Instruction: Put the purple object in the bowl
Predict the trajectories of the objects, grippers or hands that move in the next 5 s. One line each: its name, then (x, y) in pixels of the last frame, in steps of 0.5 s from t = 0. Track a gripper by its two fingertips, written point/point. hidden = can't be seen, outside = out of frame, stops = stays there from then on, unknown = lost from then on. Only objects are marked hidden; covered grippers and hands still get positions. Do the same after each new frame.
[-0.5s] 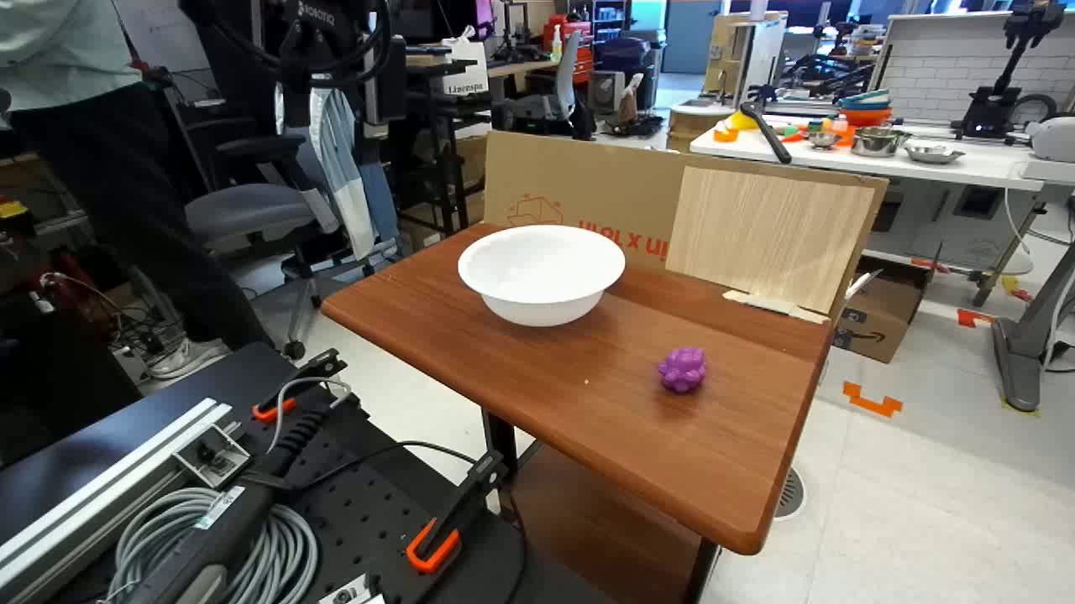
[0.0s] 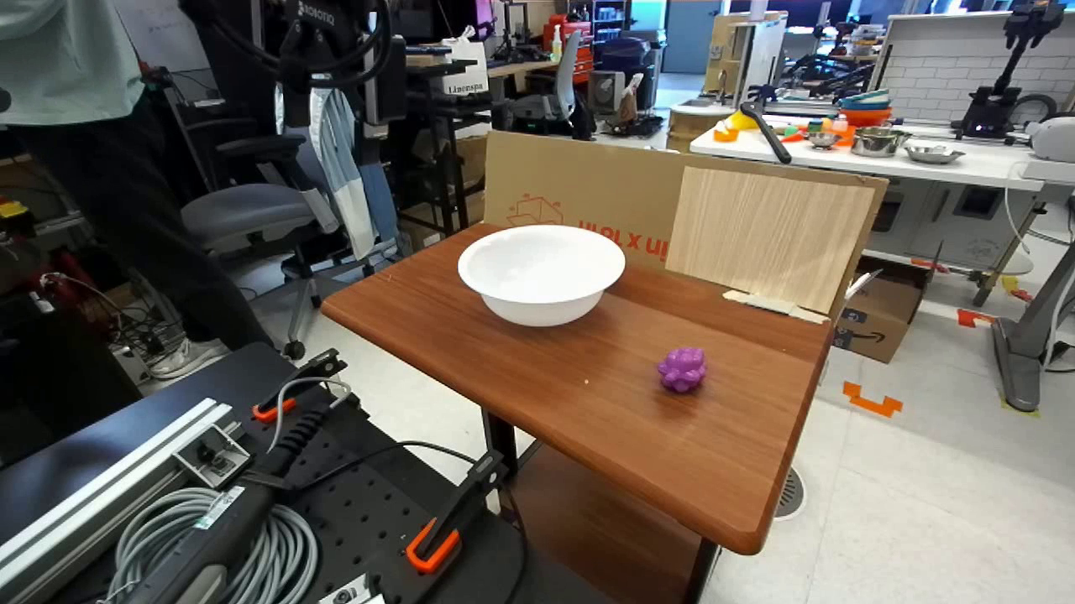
black two-finger gripper: (297, 122)/(376, 136) (323, 125)/(401, 138) (349, 128)/(425, 141) (481, 192)/(568, 211) (613, 256)/(712, 281) (666, 290)/(768, 317) (641, 306)/(730, 342) (611, 325)/(690, 372) (616, 334)/(695, 387) (635, 335)/(713, 392) (658, 344)/(715, 390)

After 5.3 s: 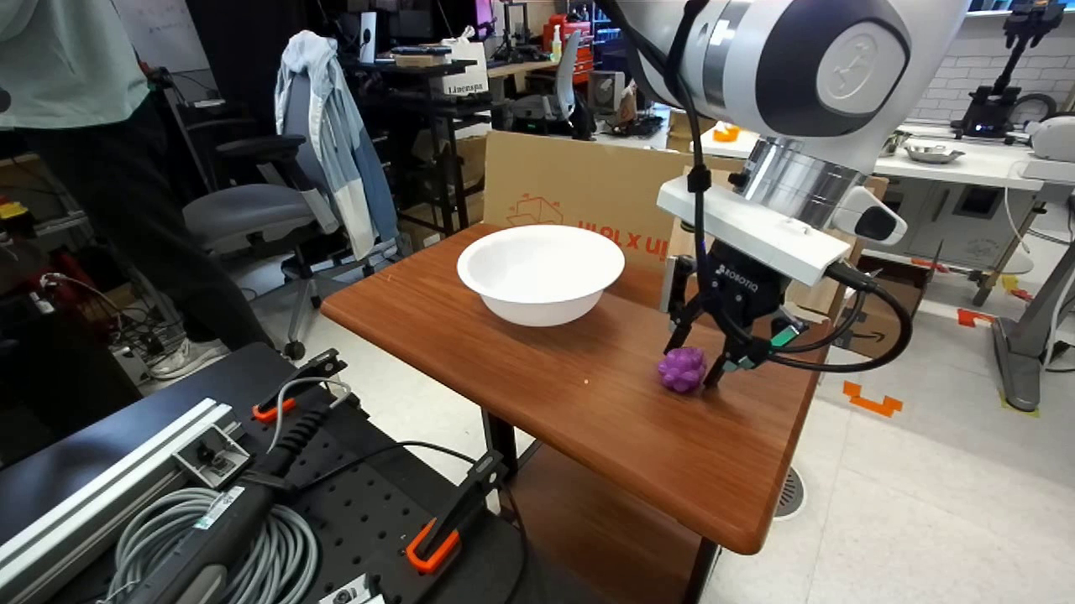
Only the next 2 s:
purple toy grapes: (680, 369) (654, 327) (595, 253) (507, 213) (521, 260)
black two-finger gripper: (669, 352)/(707, 386) (645, 310)/(676, 340) (590, 237)/(616, 267) (500, 202)/(525, 221) (517, 205)/(541, 232)

